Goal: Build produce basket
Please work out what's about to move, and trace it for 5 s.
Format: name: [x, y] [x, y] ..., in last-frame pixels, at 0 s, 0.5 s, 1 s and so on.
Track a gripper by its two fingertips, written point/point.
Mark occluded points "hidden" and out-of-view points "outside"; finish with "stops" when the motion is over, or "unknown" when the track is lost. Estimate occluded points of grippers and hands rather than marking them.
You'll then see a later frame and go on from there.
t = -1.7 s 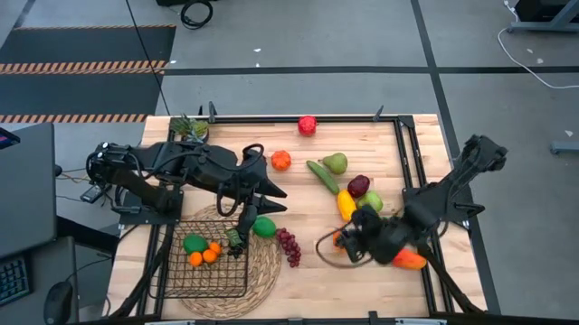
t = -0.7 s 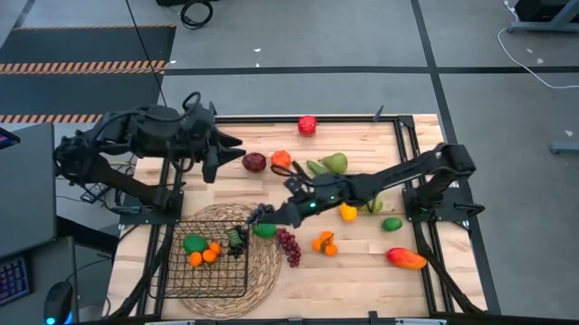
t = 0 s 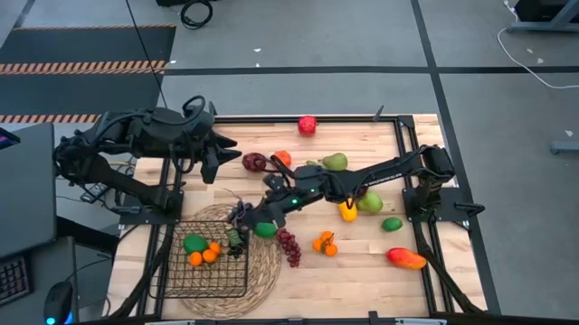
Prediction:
dark blue grape bunch: [241, 215] [240, 215] [239, 209] [240, 208] [240, 209] [240, 209] [240, 209] [245, 207] [233, 219] [220, 238] [223, 260]
robot's left gripper: [238, 144]/[242, 153] [232, 136]/[238, 144] [223, 153]/[227, 162] [226, 176]/[228, 184] [234, 189]/[238, 200] [243, 189]/[245, 199] [246, 195]/[247, 195] [234, 194]/[234, 194] [210, 198]/[210, 198] [198, 220]/[198, 222] [211, 217]/[213, 229]
robot's right gripper: [242, 219]/[242, 218] [243, 224]/[243, 223] [242, 215]/[241, 214] [243, 216]/[243, 215] [243, 216]/[243, 215] [243, 216]/[243, 215] [243, 216]/[243, 215] [242, 211]/[242, 206] [245, 214]/[247, 208] [250, 211]/[251, 208] [273, 211]/[275, 205]

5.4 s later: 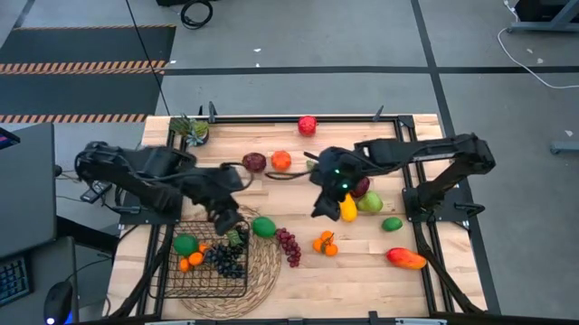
tangerine cluster: [325, 244] [326, 244] [327, 244] [330, 243] [331, 243] [331, 242] [332, 242] [331, 242] [327, 244] [298, 229] [286, 215]
robot's left gripper: [240, 208]/[244, 219] [280, 211]/[282, 222] [280, 219]/[283, 229] [279, 221]/[282, 231] [280, 220]/[282, 230] [279, 220]/[282, 230] [280, 219]/[282, 229] [280, 218]/[283, 228] [280, 217]/[283, 227] stops
robot's right gripper: [313, 217]/[315, 209] [333, 246]/[335, 235] [331, 245]/[335, 236] [330, 243]/[332, 238] [332, 241]/[332, 241] [336, 240]/[337, 238] [327, 234]/[333, 227] [331, 236]/[335, 233] [329, 234]/[330, 234] [298, 217]/[298, 217] [291, 202]/[291, 202]

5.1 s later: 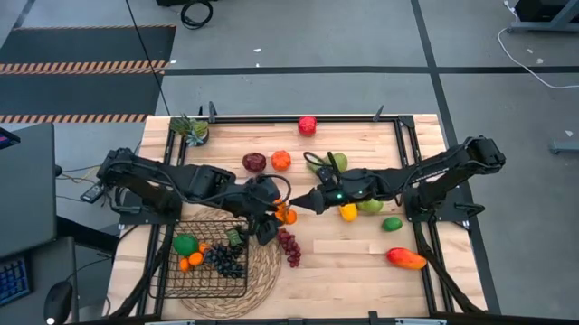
tangerine cluster: [284, 213] [285, 212] [286, 211] [287, 212] [282, 212] [258, 221] [238, 238] [224, 254] stops
robot's left gripper: [278, 210]/[283, 224] [279, 200]/[286, 217] [282, 195]/[289, 212] [286, 202]/[288, 207] [284, 205]/[284, 206] [259, 217]/[259, 217] [219, 237]/[219, 239] [208, 223]/[218, 237] [257, 208]/[266, 221] [288, 168]/[296, 178] [289, 172]/[296, 182]
robot's right gripper: [290, 201]/[290, 201] [288, 201]/[288, 201] [288, 200]/[288, 200] [287, 200]/[287, 199] [287, 196]/[287, 195] [288, 196]/[291, 194] [290, 198]/[294, 196] [291, 188]/[295, 187] [306, 183]/[312, 181] [321, 188]/[327, 184] [322, 192]/[333, 184]

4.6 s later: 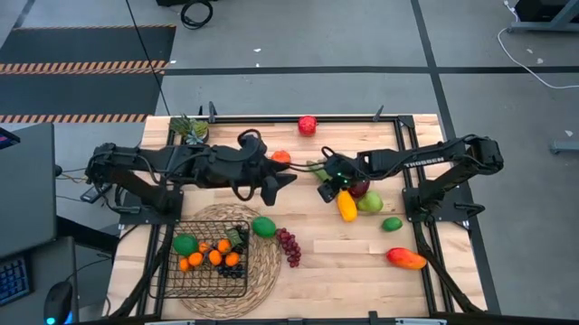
green cucumber: [323, 177] [323, 177] [323, 177] [322, 177] [320, 177] [307, 184] [300, 188] [312, 177] [304, 179] [295, 181] [280, 181]
robot's left gripper: [289, 167]/[297, 177] [289, 172]/[296, 182] [289, 174]/[296, 184] [288, 175]/[296, 185] [287, 184]/[294, 194] [268, 206]/[274, 218] [269, 205]/[274, 217] [292, 167]/[300, 178] [303, 167]/[312, 178] [304, 164]/[312, 173] [302, 169]/[307, 174]
robot's right gripper: [322, 189]/[328, 184] [324, 194]/[336, 186] [324, 188]/[335, 181] [325, 190]/[336, 183] [320, 190]/[329, 184] [318, 200]/[321, 197] [308, 202]/[307, 198] [317, 193]/[315, 189] [306, 195]/[304, 189] [295, 201]/[293, 195] [294, 196]/[292, 190]

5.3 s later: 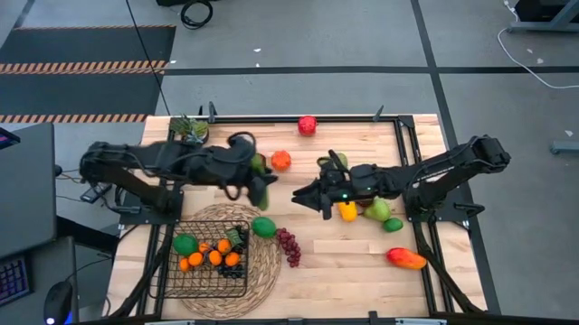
green cucumber: [260, 181] [227, 212] [212, 238] [214, 243] stops
robot's left gripper: [272, 173]/[277, 179] [228, 212]/[232, 220] [207, 227]/[212, 242] [231, 215]/[239, 234] [284, 202]/[292, 219] [303, 193]/[310, 210] stops
robot's right gripper: [292, 199]/[293, 194] [295, 198]/[298, 193] [294, 190]/[297, 186] [297, 191]/[301, 187] [335, 204]/[341, 199] [371, 200]/[379, 194] [375, 209]/[390, 202] [383, 222]/[401, 214] [386, 236]/[400, 223] [392, 236]/[401, 221] [389, 233]/[398, 216]

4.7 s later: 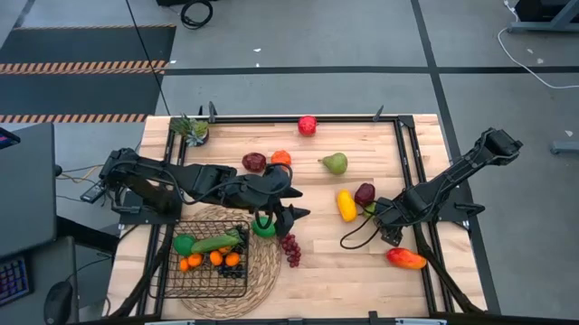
robot's left gripper: [302, 195]/[310, 211] [302, 195]/[310, 211] [302, 195]/[310, 211] [302, 195]/[310, 211] [305, 193]/[310, 213] [307, 191]/[310, 213] [316, 180]/[322, 201] [316, 172]/[324, 192] [322, 173]/[331, 192] [324, 176]/[331, 192] [320, 176]/[325, 188]
robot's right gripper: [391, 234]/[399, 218] [389, 235]/[400, 221] [386, 238]/[399, 228] [374, 246]/[383, 238] [322, 222]/[327, 221] [318, 191]/[315, 196] [317, 183]/[314, 187] stops

